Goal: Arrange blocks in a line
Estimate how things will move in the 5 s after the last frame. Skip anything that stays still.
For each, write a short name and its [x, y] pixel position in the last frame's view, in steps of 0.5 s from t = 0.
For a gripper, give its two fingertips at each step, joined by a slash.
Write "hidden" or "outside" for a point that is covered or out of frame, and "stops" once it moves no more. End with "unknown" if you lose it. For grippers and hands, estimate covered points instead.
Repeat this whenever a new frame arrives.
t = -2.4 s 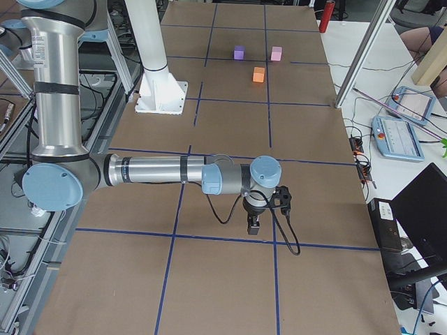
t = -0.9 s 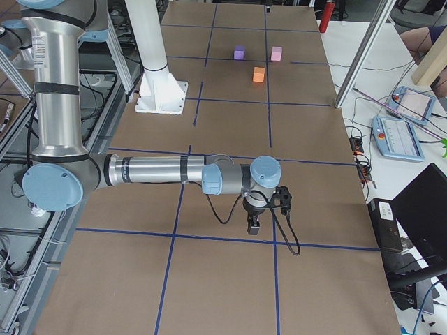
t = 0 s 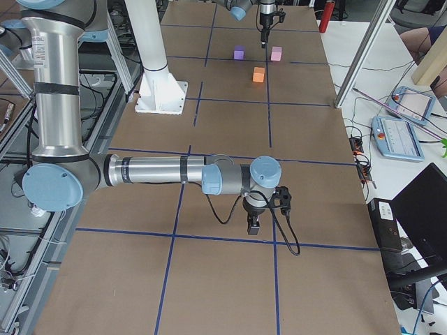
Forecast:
orange block: [258, 75] [258, 75] [258, 75] [258, 75] [258, 75] [258, 75] [258, 75] [258, 75] [260, 68] [264, 54] [264, 47]
robot's left gripper: [263, 44]/[260, 49] [261, 49]/[259, 55] [261, 52]/[259, 58] [259, 59]/[257, 67] [260, 64]/[259, 72] [257, 68]/[255, 77] [257, 71]/[255, 79] [257, 74]/[255, 80] [258, 70]/[257, 75] [262, 54]/[261, 59] [262, 40]/[261, 45]

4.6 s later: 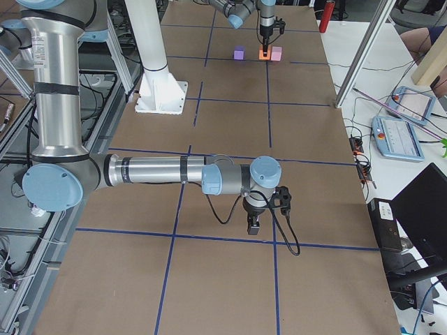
orange block: [265, 53] [264, 46] [263, 41] [263, 46] [261, 49] [260, 52] stops
robot's left gripper: [262, 52]/[262, 57] [262, 40]/[261, 44] [260, 42]/[259, 46] [259, 47]/[259, 51] [256, 53]/[256, 57] [256, 54]/[255, 58] [256, 53]/[255, 59] [257, 51]/[256, 58] [262, 38]/[262, 45] [266, 28]/[266, 35] [274, 11]/[272, 18]

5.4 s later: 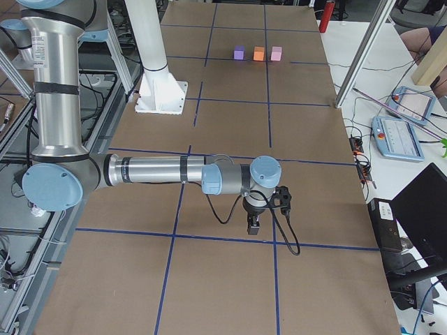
robot's left gripper: outside/[272, 6] outside outside outside/[259, 2] outside/[257, 1] outside outside outside outside outside outside

